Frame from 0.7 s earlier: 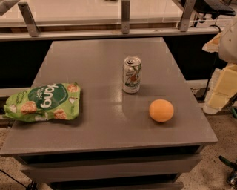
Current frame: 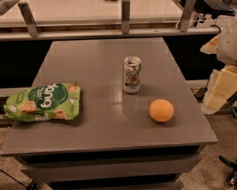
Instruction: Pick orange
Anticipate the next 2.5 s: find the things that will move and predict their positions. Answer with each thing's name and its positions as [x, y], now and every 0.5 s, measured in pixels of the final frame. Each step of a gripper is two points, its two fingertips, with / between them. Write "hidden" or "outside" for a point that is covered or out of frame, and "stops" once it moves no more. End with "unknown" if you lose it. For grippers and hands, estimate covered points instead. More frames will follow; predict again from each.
orange: [161, 111] [161, 111] [161, 111] [161, 111] [161, 108] [160, 105]
robot gripper: [206, 111]/[201, 50] [192, 124]/[188, 66] [177, 136]/[174, 82] [161, 134]/[158, 97] [155, 125]/[153, 99] [154, 121]/[153, 96]

